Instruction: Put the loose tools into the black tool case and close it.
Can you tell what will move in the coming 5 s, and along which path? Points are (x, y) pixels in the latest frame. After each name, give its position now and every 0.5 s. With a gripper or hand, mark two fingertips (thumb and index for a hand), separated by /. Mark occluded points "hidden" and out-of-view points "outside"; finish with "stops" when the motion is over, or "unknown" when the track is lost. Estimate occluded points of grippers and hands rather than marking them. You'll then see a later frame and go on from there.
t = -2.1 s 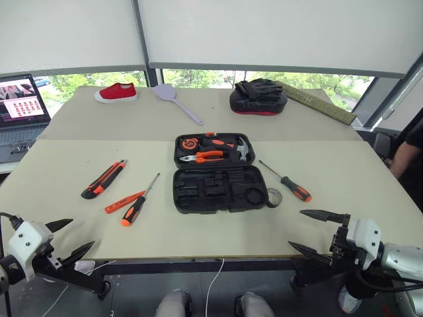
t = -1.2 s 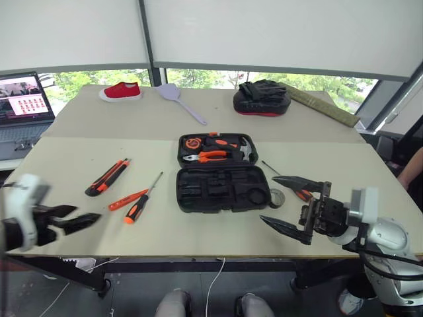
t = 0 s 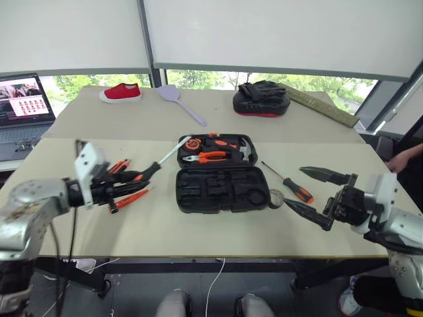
flathead screwdriver with black and orange handle: (153, 166) (195, 173) (211, 172) (213, 173) (211, 174) (211, 172) (212, 172) (214, 172) (210, 173) (213, 173) (215, 175)
left gripper: (143, 174)/(149, 182) (183, 172)/(185, 181) (202, 169)/(202, 176) (207, 169)/(207, 176) (213, 166)/(215, 173) (215, 170)/(217, 176) (214, 170)/(216, 175) (219, 168)/(221, 173) (213, 171)/(215, 176) (217, 169)/(219, 175) (220, 170)/(221, 175)
right gripper: (299, 168)/(282, 199) (297, 169)/(280, 196) (289, 175)/(273, 203) (286, 180)/(271, 206) (288, 182)/(272, 206) (288, 182)/(271, 205) (292, 185)/(276, 209) (292, 185)/(274, 207) (292, 187)/(276, 210) stops
human hand: (386, 164)/(385, 171) (402, 149)/(400, 156) (413, 128)/(413, 135) outside outside (416, 127)/(414, 135) (415, 127)/(413, 136) (418, 130)/(415, 138) (415, 128)/(412, 136) (418, 131)/(416, 139) (419, 131)/(416, 139)

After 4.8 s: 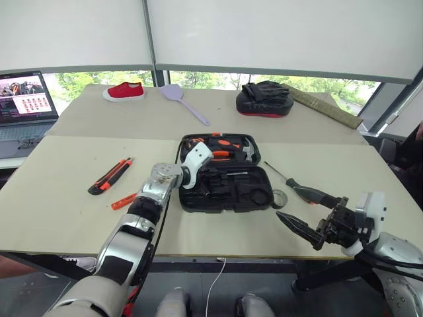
flathead screwdriver with black and orange handle: (215, 175) (215, 175) (213, 176) (212, 176) (210, 176) (205, 175) (206, 175) (205, 175) (203, 176) (201, 177) (198, 177)
Phillips screwdriver with black and orange handle: (295, 186) (293, 186) (292, 185) (292, 184) (291, 177) (284, 154) (247, 169) (229, 177) (224, 180) (222, 181) (219, 181)
orange and black utility knife: (110, 176) (109, 177) (106, 178) (105, 179) (102, 180) (97, 182) (98, 181) (97, 182) (95, 183) (93, 184) (89, 186)
roll of black tape: (278, 199) (277, 199) (276, 198) (276, 198) (273, 198) (268, 195) (270, 195) (269, 195) (268, 195) (266, 195) (263, 195)
black tool case: (225, 174) (224, 174) (222, 174) (221, 174) (219, 174) (214, 174) (215, 173) (214, 173) (212, 174) (210, 174) (207, 175)
left gripper: (220, 170)/(221, 175) (220, 170)/(221, 176) (165, 169)/(174, 193) (179, 177)/(185, 207) (183, 179)/(189, 209) (171, 174)/(184, 200) (169, 174)/(185, 197) (168, 174)/(185, 196) (166, 175)/(184, 196) (162, 177)/(179, 197) (159, 179)/(176, 199)
right gripper: (293, 188)/(276, 212) (294, 189)/(277, 212) (356, 219)/(330, 230) (320, 185)/(299, 196) (304, 177)/(291, 184) (296, 158)/(287, 165) (257, 167)/(254, 175) (238, 172)/(238, 180) (236, 173)/(236, 180) (225, 174)/(225, 179) (217, 175)/(217, 180)
human hand: (420, 132)/(417, 139) (418, 130)/(415, 138) (415, 128)/(412, 136) (417, 127)/(414, 134) (413, 124)/(410, 132) (405, 119)/(402, 128) (407, 120)/(404, 129) (406, 120)/(404, 128) (404, 119)/(402, 127) (400, 117)/(398, 125) (395, 115)/(392, 124)

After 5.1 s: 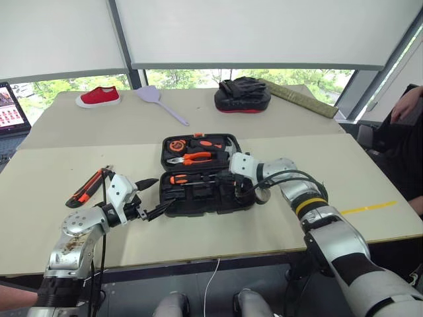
flathead screwdriver with black and orange handle: (197, 178) (200, 178) (209, 176) (204, 177) (203, 176) (207, 176) stops
Phillips screwdriver with black and orange handle: (218, 182) (223, 182) (229, 181) (225, 182) (224, 181) (228, 181) stops
orange voltage tester pen: hidden (116, 207) (126, 201) (119, 204) (134, 198) (195, 174) (197, 184) (197, 185) (196, 186) (198, 186) (202, 187)
orange and black utility knife: (89, 187) (93, 184) (103, 180) (96, 182) (96, 182) (100, 180) hidden hidden (99, 180) stops
roll of black tape: (262, 195) (266, 196) (273, 197) (268, 196) (268, 196) (272, 197) stops
black tool case: (206, 176) (210, 176) (217, 175) (213, 175) (212, 175) (216, 174) stops
left gripper: (159, 180)/(176, 199) (81, 201)/(106, 213) (61, 221)/(81, 234) (118, 190)/(132, 207) (137, 193)/(140, 199) (189, 171)/(190, 178) (192, 180)/(192, 187) (194, 181)/(194, 188) (196, 182)/(196, 190) (197, 182)/(198, 189) (200, 181)/(201, 188)
right gripper: (215, 176)/(215, 180) (247, 158)/(239, 178) (258, 176)/(249, 206) (241, 162)/(232, 197) (251, 161)/(241, 195) (272, 164)/(262, 194) (278, 170)/(266, 200) (278, 170)/(265, 200) stops
human hand: (393, 115)/(391, 124) (400, 117)/(398, 125) (410, 123)/(408, 131) (393, 172)/(390, 182) outside outside outside outside outside outside outside

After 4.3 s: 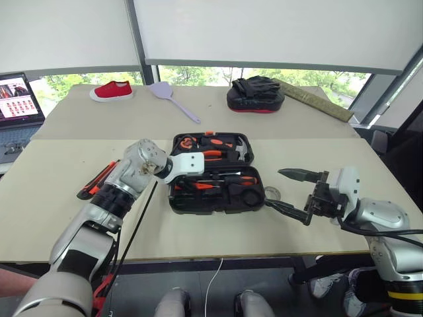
orange voltage tester pen: (196, 186) (200, 186) (204, 187) (207, 187) (206, 187) (204, 187) (204, 187) (206, 187) (207, 187) (205, 188) (201, 188)
left gripper: (196, 182)/(196, 190) (199, 182)/(199, 188) (202, 181)/(202, 186) (206, 181)/(207, 185) (207, 184)/(208, 188) (199, 188)/(200, 192) (202, 189)/(203, 192) (212, 184)/(213, 188) (213, 182)/(214, 185) (210, 183)/(211, 186) (206, 179)/(207, 184)

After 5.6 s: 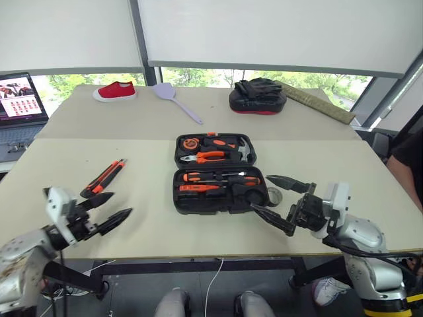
orange and black utility knife: (103, 179) (107, 176) (116, 174) (125, 172) (159, 182) (185, 192) (211, 202) (212, 202) (215, 203) (213, 203) (211, 203)
left gripper: (114, 193)/(133, 209) (40, 196)/(67, 202) (82, 180)/(100, 188) (124, 164)/(134, 174) (167, 165)/(172, 179) (195, 165)/(199, 184) (222, 165)/(226, 190) (212, 188)/(214, 195) (214, 201)/(215, 205) (190, 192)/(192, 212) (177, 184)/(181, 213)
right gripper: (266, 176)/(251, 205) (264, 180)/(248, 209) (267, 173)/(251, 204) (271, 165)/(254, 199) (282, 172)/(267, 205) (285, 179)/(271, 211) (287, 187)/(276, 217) (286, 188)/(273, 215) (284, 187)/(271, 213) (317, 206)/(301, 229) (306, 201)/(295, 224)

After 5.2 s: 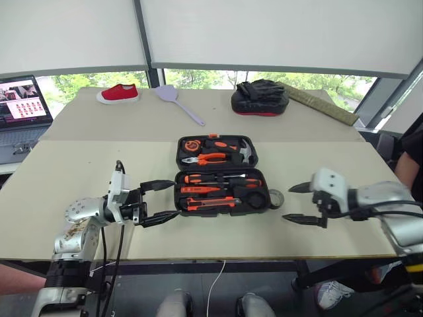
flathead screwdriver with black and orange handle: (212, 178) (211, 178) (209, 178) (209, 178) (209, 178) (209, 178) (209, 180) (207, 185) (206, 191) stops
Phillips screwdriver with black and orange handle: (232, 182) (231, 182) (229, 182) (229, 182) (230, 182) (230, 183) (230, 185) (228, 190) (227, 198) stops
orange voltage tester pen: (202, 190) (202, 190) (200, 190) (200, 190) (200, 190) (200, 190) (200, 192) (198, 198) (195, 205) stops
orange and black utility knife: (211, 203) (211, 203) (210, 203) (210, 203) (210, 203) (210, 204) (209, 207) (206, 213) (204, 221) stops
roll of black tape: (275, 199) (271, 196) (266, 193) (257, 195) (256, 197) (255, 199) (255, 202) (254, 208) (253, 218) stops
black tool case: (220, 176) (219, 176) (217, 176) (217, 176) (217, 177) (218, 177) (219, 179) (216, 183) (214, 189) stops
left gripper: (176, 183)/(182, 211) (181, 184)/(186, 214) (184, 186)/(189, 216) (186, 186)/(191, 218) (182, 184)/(188, 213) (177, 181)/(185, 209) (169, 174)/(176, 189) (172, 177)/(174, 186) (169, 181)/(170, 187) (156, 178)/(163, 184) (183, 165)/(182, 169)
right gripper: (288, 190)/(282, 216) (275, 193)/(269, 214) (267, 192)/(260, 206) (257, 194)/(252, 205) (258, 186)/(256, 201) (258, 177)/(260, 197) (263, 172)/(262, 186) (259, 176)/(259, 185) (260, 182)/(260, 188) (269, 175)/(265, 183) (249, 166)/(248, 170)

